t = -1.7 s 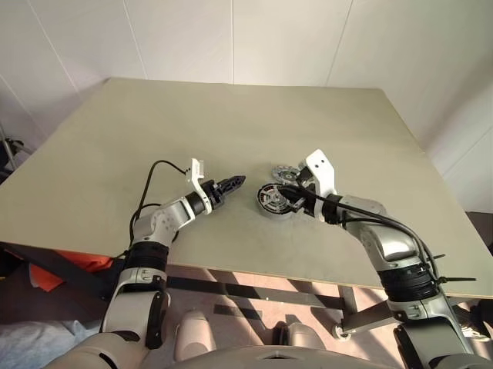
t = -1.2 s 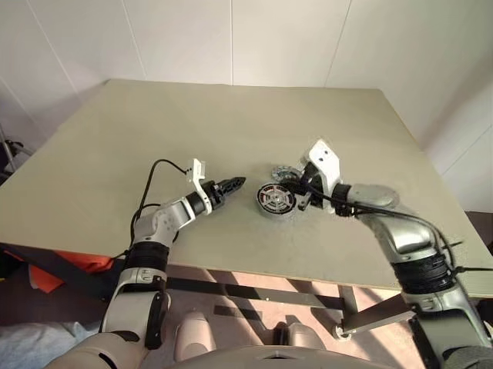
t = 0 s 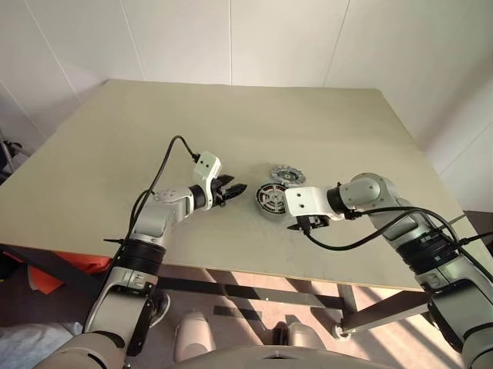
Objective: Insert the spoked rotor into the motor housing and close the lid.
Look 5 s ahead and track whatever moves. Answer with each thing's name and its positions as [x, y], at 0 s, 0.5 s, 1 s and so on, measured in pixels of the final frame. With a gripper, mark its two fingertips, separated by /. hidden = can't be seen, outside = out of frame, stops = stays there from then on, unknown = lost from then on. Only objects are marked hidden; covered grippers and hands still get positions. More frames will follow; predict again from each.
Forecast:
spoked rotor: [275, 198] [277, 197] [280, 195] [281, 189] [274, 182] [260, 182] [257, 185] stops
round grey motor housing: [276, 201] [277, 201] [279, 199] [280, 192] [273, 186] [259, 186] [257, 189] stops
round grey lid: [287, 175] [289, 175] [294, 176] [299, 177] hidden [298, 191] [295, 192] [293, 193] [292, 193] [291, 190] [285, 181]
left gripper: [247, 185]/[234, 177] [247, 186]/[234, 178] [243, 186]/[230, 179] [240, 188]/[227, 181] [234, 190]/[221, 183] [230, 190]/[217, 183] [236, 185]/[223, 179] [247, 182]/[235, 176] [255, 181]/[244, 176] stops
right gripper: [287, 228]/[290, 201] [285, 221]/[290, 193] [278, 214]/[287, 185] [273, 204]/[285, 180] [263, 191]/[275, 175] [246, 188]/[257, 176] [249, 171]/[256, 164] [281, 164]/[285, 162] [321, 179]/[324, 177] [309, 181]/[313, 179] [296, 170]/[300, 168]

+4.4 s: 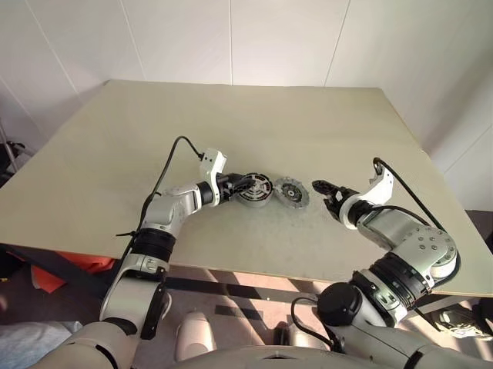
round grey lid: [292, 192] [286, 183] [281, 174] [272, 169] [251, 181] [255, 183] [251, 182] stops
left gripper: [256, 181]/[244, 176] [255, 182]/[243, 177] [254, 183]/[243, 178] [247, 182]/[235, 176] [216, 167]/[203, 162] [208, 163]/[195, 159] [227, 169]/[215, 165] [223, 169]/[211, 165] [209, 167]/[196, 164] [208, 170]/[196, 167] [207, 173]/[195, 169]
right gripper: [312, 183]/[316, 181] [299, 172]/[303, 170] [286, 162]/[289, 159] [272, 153]/[275, 151] [254, 151]/[257, 151] [236, 168]/[250, 165] [233, 173]/[257, 164] [235, 181]/[257, 169] [233, 188]/[254, 173] [235, 186]/[255, 172] [237, 183]/[256, 171]

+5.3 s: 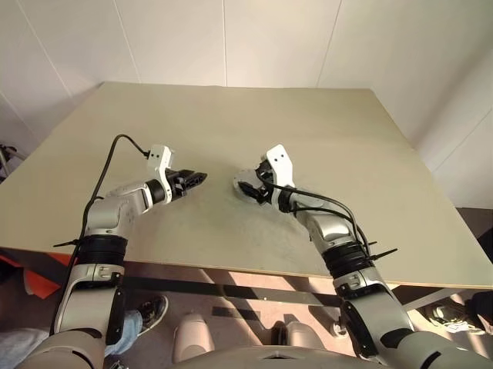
left gripper: [207, 174]/[195, 171] [209, 175]/[197, 172] [210, 175]/[197, 172] [210, 176]/[197, 173] [210, 178]/[197, 175] [210, 178]/[198, 175] [211, 180]/[199, 176] [211, 181]/[199, 178] stops

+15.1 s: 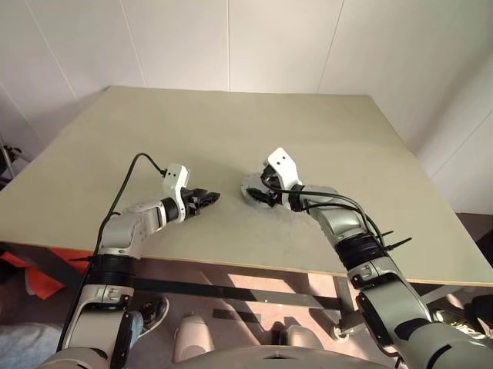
round grey motor housing: [259, 192] [261, 191] [263, 190] [264, 189] [264, 189] [266, 191] [267, 192] [268, 197] stops
round grey lid: [259, 188] [261, 188] [263, 186] [264, 185] [264, 185] [266, 187] [267, 188] [269, 192] stops
left gripper: [220, 194]/[208, 190] [221, 194]/[208, 190] [223, 194]/[210, 191] [238, 184]/[228, 182] [253, 172]/[249, 171] [257, 178]/[253, 176] [258, 178]/[254, 176] [257, 175]/[253, 173] [257, 178]/[253, 175] [247, 161]/[243, 160] [264, 169]/[260, 167]
right gripper: [246, 189]/[261, 175] [248, 188]/[263, 174] [250, 186]/[265, 172] [251, 184]/[267, 171] [251, 185]/[267, 171] [253, 186]/[269, 172] [253, 187]/[273, 173] [257, 194]/[275, 176] [260, 190]/[279, 172] [265, 184]/[285, 169] [298, 165]/[322, 162]

